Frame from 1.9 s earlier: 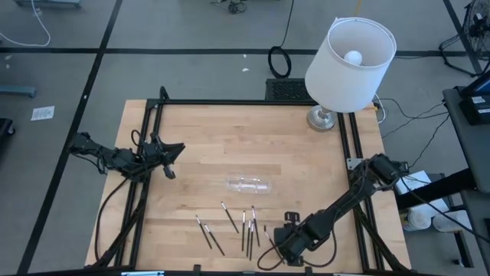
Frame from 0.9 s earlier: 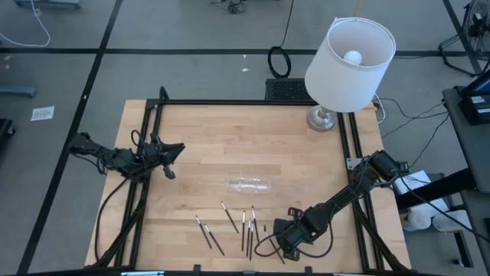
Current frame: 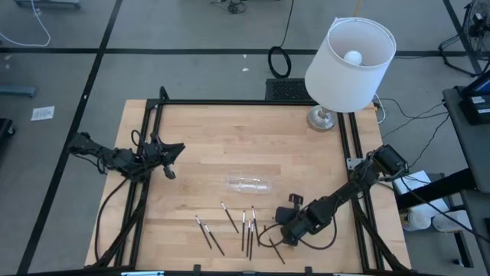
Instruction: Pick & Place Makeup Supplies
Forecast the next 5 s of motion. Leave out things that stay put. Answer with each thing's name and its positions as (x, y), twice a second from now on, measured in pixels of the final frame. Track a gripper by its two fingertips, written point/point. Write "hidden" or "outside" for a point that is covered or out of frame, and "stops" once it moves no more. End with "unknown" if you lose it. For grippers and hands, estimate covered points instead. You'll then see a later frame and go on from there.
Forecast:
robot's right gripper: (282, 221)/(282, 221) (282, 224)/(282, 224) (282, 225)/(282, 221) (274, 227)/(275, 221) (270, 224)/(271, 218) (269, 226)/(270, 220) (271, 227)/(272, 222) stops

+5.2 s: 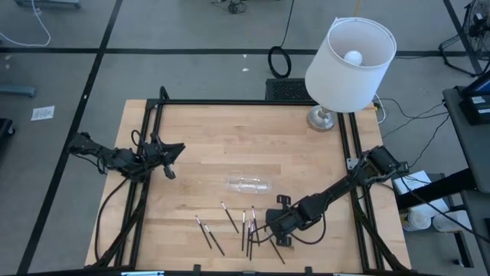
robot's left gripper: (184, 144)/(185, 146) (184, 144)/(185, 146) (184, 144)/(185, 146) (184, 144)/(185, 146) (184, 144)/(185, 146) (184, 144)/(185, 146) (184, 144)/(185, 146) (184, 144)/(185, 146) (184, 144)/(185, 146) (184, 144)/(185, 146) (188, 153)/(188, 156)
robot's right gripper: (272, 225)/(272, 225) (268, 225)/(268, 225) (256, 223)/(256, 223) (245, 199)/(245, 199) (241, 181)/(241, 181) (251, 175)/(251, 175) (256, 168)/(256, 168) (256, 166)/(256, 166) (256, 160)/(256, 160) (254, 164)/(256, 161) (254, 169)/(255, 167)

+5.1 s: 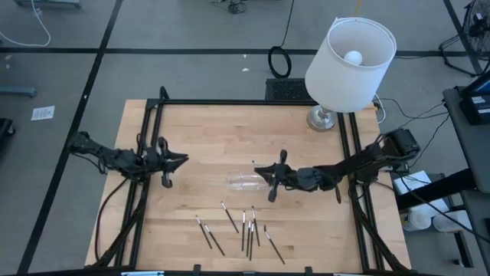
robot's left gripper: (189, 156)/(189, 159) (196, 171)/(196, 173) (201, 176)/(201, 179) stops
robot's right gripper: (254, 169)/(255, 169) (264, 172)/(264, 172) (272, 178)/(272, 178) (278, 173)/(278, 173) (272, 179)/(272, 179) (270, 181)/(270, 181) (272, 183)/(272, 183) (273, 205)/(273, 205) (265, 241)/(265, 240) (265, 245)/(268, 235) (266, 243)/(271, 233)

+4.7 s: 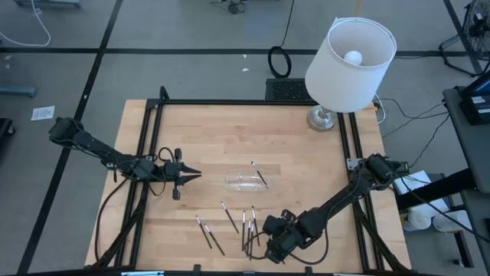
black makeup brush: (274, 245) (274, 245) (274, 245) hidden hidden (279, 235) hidden hidden hidden hidden (286, 227)
robot's right gripper: (266, 244)/(271, 234) (265, 243)/(270, 234) (271, 235)/(274, 228) (279, 228)/(280, 227) (277, 224)/(277, 223) (270, 220)/(270, 220) (269, 220)/(269, 220) (274, 227)/(274, 224) (275, 226)/(277, 219) (286, 224)/(287, 223) (290, 224)/(290, 224)

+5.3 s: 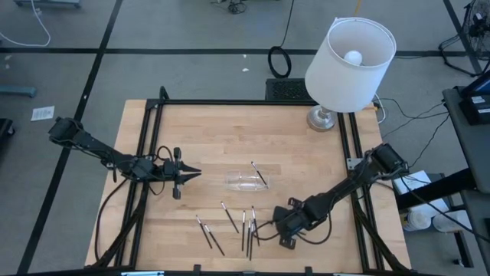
black makeup brush: (287, 228) hidden hidden (268, 215) hidden hidden hidden (269, 213) hidden hidden (253, 176)
robot's right gripper: (283, 222)/(283, 222) (279, 218)/(279, 218) (282, 214)/(282, 214) (275, 218)/(275, 215) (281, 219)/(281, 211) (282, 218)/(282, 213) (284, 218)/(284, 218) (281, 215)/(281, 215) (278, 213)/(278, 213) (257, 196)/(257, 196) (242, 168)/(242, 168)

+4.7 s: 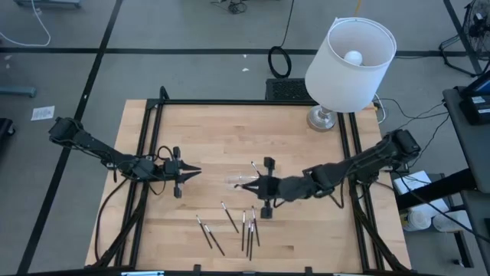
black makeup brush: (251, 189) (253, 168) (249, 171) (245, 175) stops
robot's right gripper: (242, 186)/(242, 186) (243, 166)/(243, 166) (239, 172)/(239, 172) (239, 171)/(240, 168) (244, 196)/(245, 191) (253, 227)/(253, 227) (253, 232)/(253, 232) (252, 228)/(252, 228) (255, 227)/(255, 227) (264, 233)/(264, 233) (265, 231)/(265, 231)

